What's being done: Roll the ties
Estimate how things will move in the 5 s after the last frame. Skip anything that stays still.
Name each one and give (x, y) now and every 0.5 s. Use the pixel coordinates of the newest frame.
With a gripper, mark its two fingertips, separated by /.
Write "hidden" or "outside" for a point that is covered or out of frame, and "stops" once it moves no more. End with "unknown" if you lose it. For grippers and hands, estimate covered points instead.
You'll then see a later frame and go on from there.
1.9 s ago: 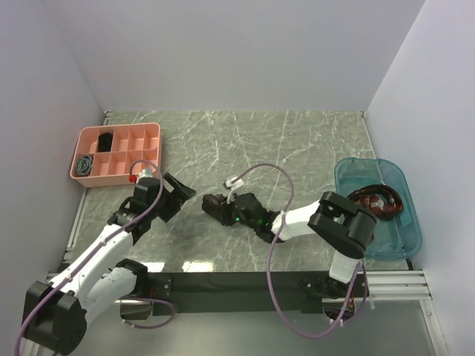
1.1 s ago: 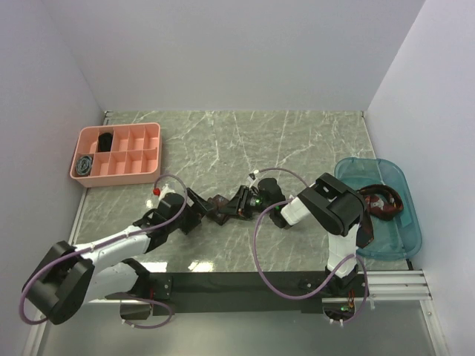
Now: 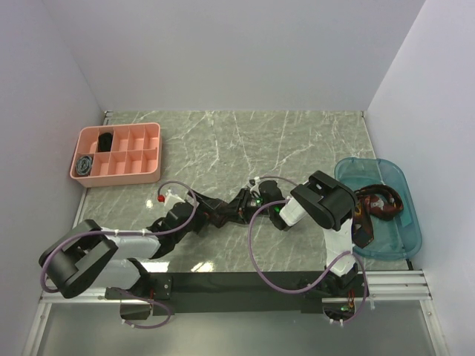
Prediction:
rolled dark brown tie: (218, 213) (216, 216) (214, 217) (208, 207) (195, 187) (187, 167) (208, 187) (216, 189) (217, 188) (216, 188) (206, 183)
robot's left gripper: (209, 216)/(220, 201) (209, 217)/(219, 202) (207, 216)/(212, 209) (203, 207)/(207, 203) (184, 185)/(189, 182) (174, 159)/(181, 156) (204, 183)/(210, 183) (214, 184)/(219, 184) (215, 184)/(220, 184) (219, 182)/(221, 182) (207, 180)/(211, 179)
robot's right gripper: (218, 213)/(220, 217) (215, 215)/(216, 218) (213, 217)/(214, 221) (214, 213)/(217, 219) (222, 210)/(228, 213) (236, 209)/(246, 207) (227, 191)/(237, 190) (223, 191)/(227, 191) (223, 191)/(223, 191) (222, 190)/(222, 190) (231, 187)/(235, 188)

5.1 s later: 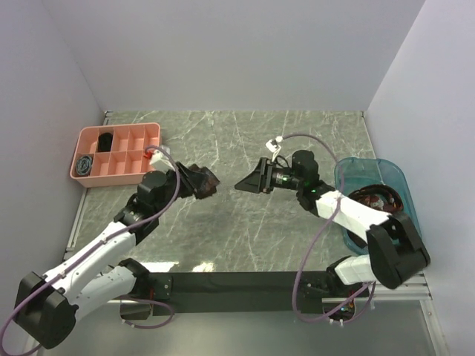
rolled dark brown tie: (204, 182) hidden hidden hidden hidden (137, 156) (139, 157) (135, 144) (138, 147) (139, 153) (136, 157)
robot's left gripper: (201, 176)/(205, 174) (149, 152)/(154, 149) (122, 145)/(128, 143) (120, 147)/(126, 145) (128, 153)/(134, 151) (133, 151)/(138, 150) (137, 151)/(142, 150) (128, 132)/(134, 130) (132, 142)/(136, 140) (136, 149)/(140, 146) (129, 153)/(133, 150)
robot's right gripper: (235, 186)/(240, 186) (253, 187)/(264, 184) (255, 188)/(266, 185) (256, 190)/(265, 187) stops

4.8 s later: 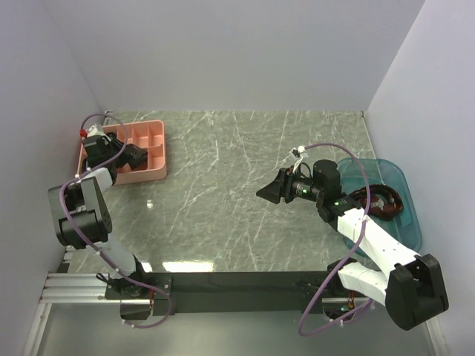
robot's left gripper: (130, 153)/(134, 149) (129, 154)/(133, 151) (130, 154)/(135, 151) (131, 155)/(136, 153) (132, 155)/(137, 154) (136, 159)/(142, 158) (134, 160)/(146, 159) (128, 161)/(147, 157) (129, 156)/(142, 151) (137, 150)/(138, 150) (138, 159)/(138, 159)

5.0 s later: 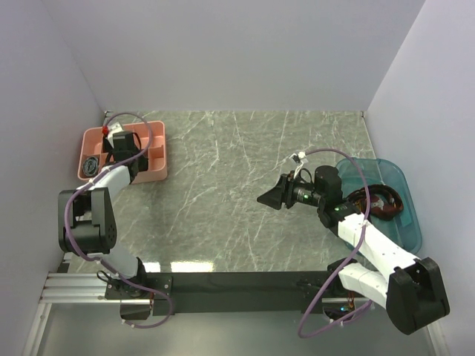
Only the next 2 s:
robot's left gripper: (138, 159)/(138, 159) (136, 164)/(141, 159) (112, 145)/(132, 131) (84, 177)/(111, 161) (70, 213)/(96, 196)
robot's right gripper: (258, 198)/(264, 195) (259, 199)/(266, 196) (271, 175)/(281, 171) (336, 165)/(360, 168) (347, 183)/(372, 190)

